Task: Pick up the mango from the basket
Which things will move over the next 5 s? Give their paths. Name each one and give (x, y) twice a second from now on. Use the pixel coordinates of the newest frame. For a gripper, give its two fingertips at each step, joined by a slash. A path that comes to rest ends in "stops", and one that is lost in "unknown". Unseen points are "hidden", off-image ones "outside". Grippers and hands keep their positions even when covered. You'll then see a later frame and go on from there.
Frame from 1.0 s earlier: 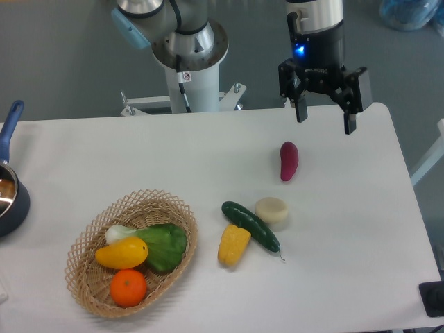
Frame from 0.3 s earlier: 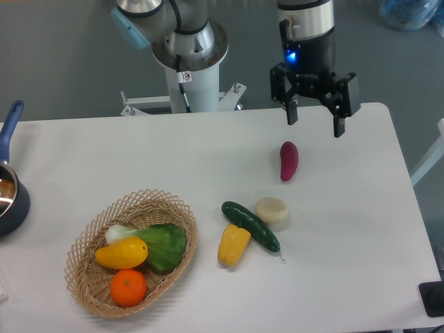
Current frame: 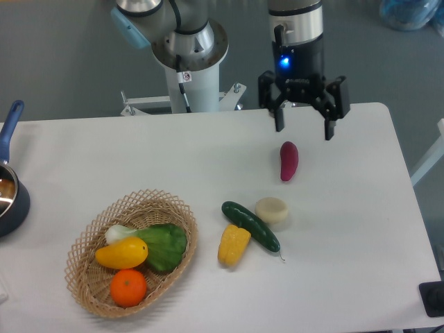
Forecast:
gripper: (335, 131)/(288, 127) (275, 162)/(230, 154) (233, 198)/(191, 187) (204, 233)/(163, 221) (169, 246)/(134, 226) (170, 257)/(135, 237) (170, 258)/(135, 238) (165, 259)/(131, 239) (166, 261)/(132, 241) (162, 263)/(129, 243) (160, 262)/(131, 244)

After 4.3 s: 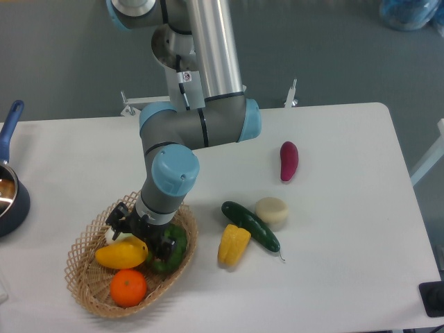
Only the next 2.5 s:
yellow mango: (122, 253) (121, 253) (120, 254) (121, 251) (139, 246) (205, 250)
gripper: (163, 262)/(129, 242) (162, 263)/(130, 243) (154, 261)/(134, 248) (152, 255)/(135, 244) (168, 247)/(150, 235) (251, 245)/(225, 236)

